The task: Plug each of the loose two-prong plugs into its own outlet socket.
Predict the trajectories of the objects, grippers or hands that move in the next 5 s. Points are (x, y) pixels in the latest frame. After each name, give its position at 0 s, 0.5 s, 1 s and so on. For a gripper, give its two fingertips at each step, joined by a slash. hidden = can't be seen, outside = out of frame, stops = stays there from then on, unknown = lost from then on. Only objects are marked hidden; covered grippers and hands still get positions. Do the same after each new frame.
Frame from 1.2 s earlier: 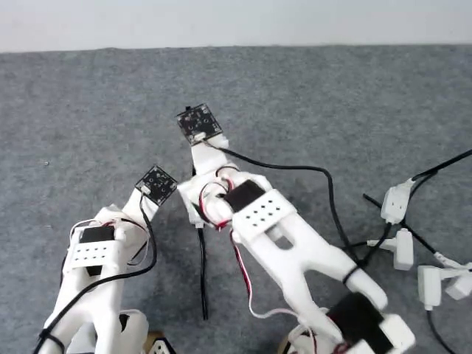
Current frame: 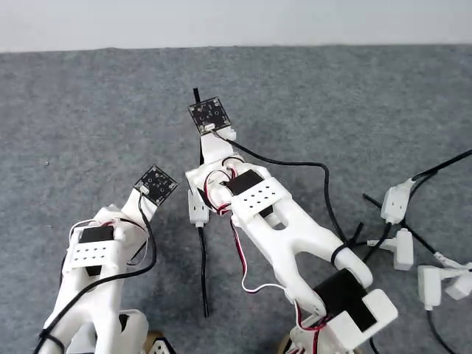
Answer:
white plug with black cord: (201, 170) (200, 168) (199, 171) (196, 179) (191, 184) (193, 182) (207, 172) (276, 150) (399, 154) (402, 192) (390, 207)
white socket with black cord: (199, 219) (199, 219) (201, 220) (204, 223) (204, 227) (207, 227) (218, 218) (276, 199) (377, 197) (378, 226) (372, 238)
left gripper: (133, 220)/(142, 227) (133, 220)/(142, 227) (133, 220)/(142, 227) (131, 220)/(141, 227) (128, 220)/(138, 226) (128, 220)/(138, 226) (128, 220)/(138, 226) (128, 220)/(138, 226) (128, 220)/(138, 226) (127, 220)/(138, 228) (117, 230)/(133, 237)
right gripper: (195, 183)/(209, 179) (194, 182)/(209, 179) (193, 184)/(208, 180) (191, 192)/(206, 186) (187, 199)/(203, 192) (188, 205)/(205, 197) (200, 194)/(217, 186) (267, 167)/(284, 165) (383, 165)/(401, 170) (383, 187)/(409, 192) (378, 197)/(408, 203)

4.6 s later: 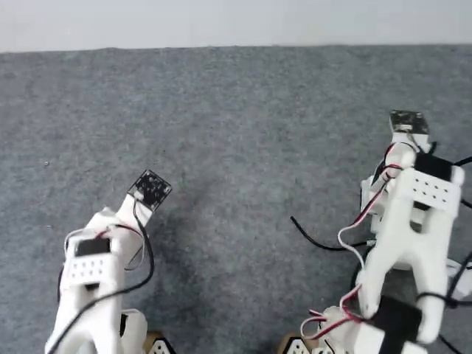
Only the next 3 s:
white plug with black cord: (400, 199) (387, 209) (360, 210) (332, 212) stops
white socket with black cord: (376, 232) (371, 240) (366, 240) (361, 240) stops
left gripper: (125, 221)/(137, 229) (114, 232)/(132, 239) (109, 236)/(128, 240) (104, 240)/(125, 242) (105, 248)/(124, 249) stops
right gripper: (381, 181)/(413, 187) (378, 201)/(406, 206) (358, 220)/(382, 223) (338, 239)/(357, 240) stops

